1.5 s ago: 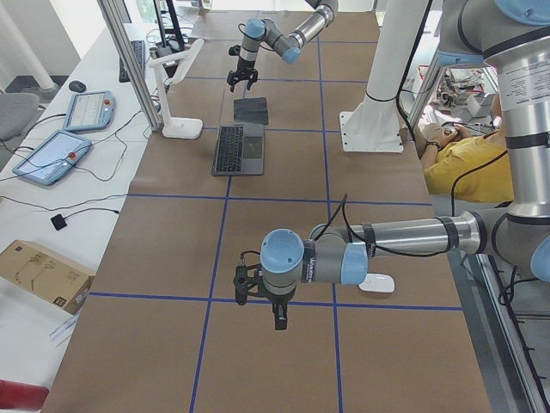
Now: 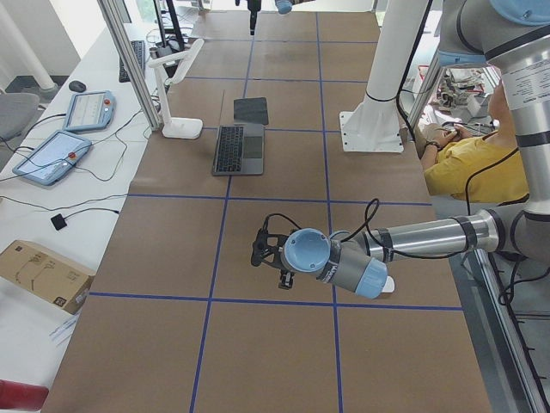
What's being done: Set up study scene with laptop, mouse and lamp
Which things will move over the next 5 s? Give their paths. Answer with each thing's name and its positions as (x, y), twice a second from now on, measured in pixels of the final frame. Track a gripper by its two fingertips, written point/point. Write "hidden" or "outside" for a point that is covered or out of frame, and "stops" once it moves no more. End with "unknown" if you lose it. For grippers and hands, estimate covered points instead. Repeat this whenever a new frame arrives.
robot's left gripper: (285, 277)/(293, 248) (302, 283)/(307, 256) (333, 286)/(336, 259) (353, 288)/(354, 262) (364, 287)/(364, 261) (373, 289)/(374, 265) (376, 294)/(379, 270) (376, 296)/(378, 272) (378, 297)/(380, 273) (378, 297)/(381, 273) (379, 295)/(382, 278)
robot's right gripper: (256, 34)/(257, 26) (264, 28)/(264, 21) stops

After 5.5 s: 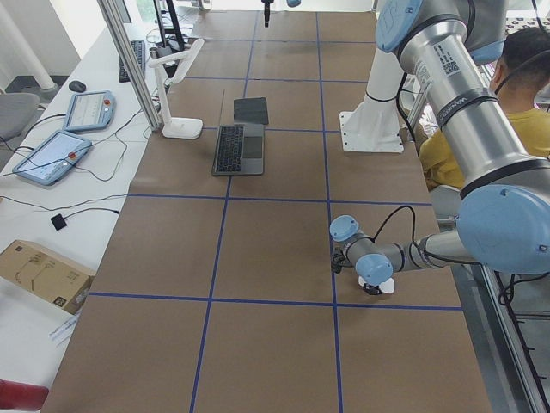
white computer mouse: (376, 284) (374, 265) (372, 252) hidden hidden (316, 173) (286, 125) (270, 111) (256, 102) (249, 106) (248, 110)
robot's left gripper: (380, 293)/(382, 278) (377, 277)/(379, 262) (373, 254)/(375, 239) (361, 235)/(362, 220) (338, 208)/(337, 194) (312, 170)/(311, 158) (291, 133)/(291, 123) (275, 113)/(274, 104) (261, 109)/(260, 100) (253, 114)/(252, 106) (255, 116)/(254, 106)
robot's right gripper: (267, 29)/(267, 22) (267, 29)/(267, 21) (267, 29)/(267, 21) (267, 29)/(267, 22) (268, 29)/(268, 22) (268, 29)/(268, 22) (273, 25)/(273, 17) (278, 21)/(278, 14) stops

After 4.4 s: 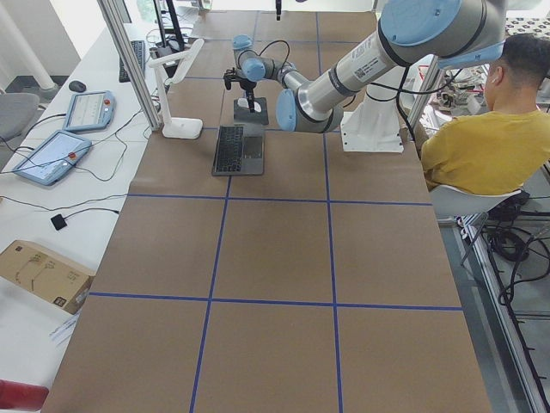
robot's left gripper: (254, 112)/(253, 104) (254, 115)/(253, 107) (254, 115)/(254, 102) (254, 113)/(254, 99) (250, 131)/(253, 115) (237, 163)/(246, 146) (221, 221)/(236, 202) (228, 287)/(244, 261) (228, 299)/(242, 271) (232, 294)/(245, 266) (232, 294)/(244, 265)
robot's right gripper: (279, 22)/(278, 15) (279, 22)/(278, 15) (279, 22)/(278, 15) (280, 22)/(279, 15) (279, 22)/(279, 15) (279, 22)/(279, 15) (278, 22)/(278, 14) (271, 18)/(270, 11) (266, 9)/(266, 2) stops

